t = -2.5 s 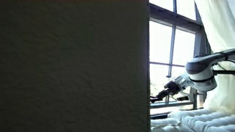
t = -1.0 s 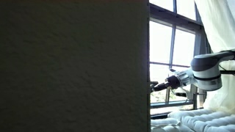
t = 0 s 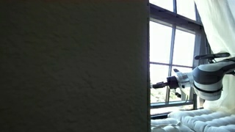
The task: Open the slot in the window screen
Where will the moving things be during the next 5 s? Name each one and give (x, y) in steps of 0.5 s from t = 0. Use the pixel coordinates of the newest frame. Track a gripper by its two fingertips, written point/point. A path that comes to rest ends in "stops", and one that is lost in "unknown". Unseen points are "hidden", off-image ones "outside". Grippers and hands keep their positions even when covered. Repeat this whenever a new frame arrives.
gripper: (148, 88)/(148, 88) (148, 89)/(148, 89) (148, 95)/(148, 95) (148, 94)/(148, 94) (149, 96)/(149, 96) (150, 101)/(150, 101) (149, 107)/(149, 107) (148, 111)/(148, 111) (149, 110)/(149, 110) (149, 112)/(149, 112) (150, 114)/(150, 114)

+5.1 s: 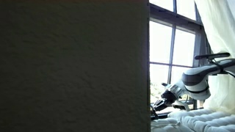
black-framed screen flap: (145, 107) (145, 107) (145, 107) (145, 106) (146, 103) (147, 101) (146, 95) stops
gripper: (150, 114)/(151, 114) (150, 114)/(150, 114) (151, 115)/(151, 115) (151, 113)/(151, 113) (150, 108)/(150, 108) (150, 106)/(150, 106) (149, 98)/(149, 98) (148, 96)/(148, 96) (148, 97)/(148, 97) stops

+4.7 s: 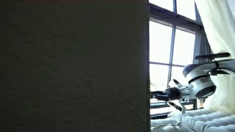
black-framed screen flap: (146, 93) (146, 94) (146, 94) (146, 94) (146, 92) (145, 89) (144, 87) hidden hidden hidden hidden
gripper: (149, 98)/(149, 98) (149, 99)/(149, 99) (149, 99)/(149, 99) (149, 99)/(149, 99) (149, 98)/(149, 98) (149, 93)/(149, 94) (148, 90)/(148, 91) (147, 80)/(147, 80) stops

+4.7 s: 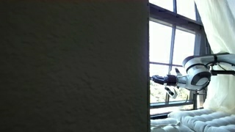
gripper: (147, 79)/(147, 79) (147, 79)/(147, 79) (147, 79)/(147, 79) (147, 80)/(147, 80) (147, 80)/(147, 80) (147, 81)/(147, 81) (147, 81)/(147, 81) (147, 81)/(147, 81) (146, 80)/(146, 81) (144, 79)/(144, 79) (142, 78)/(142, 78)

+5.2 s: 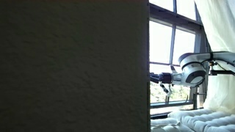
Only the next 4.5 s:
gripper: (142, 78)/(142, 78) (142, 77)/(142, 77) (142, 78)/(142, 78) (142, 78)/(142, 78) (142, 78)/(142, 78) (142, 78)/(142, 78) (143, 73)/(143, 73) stops

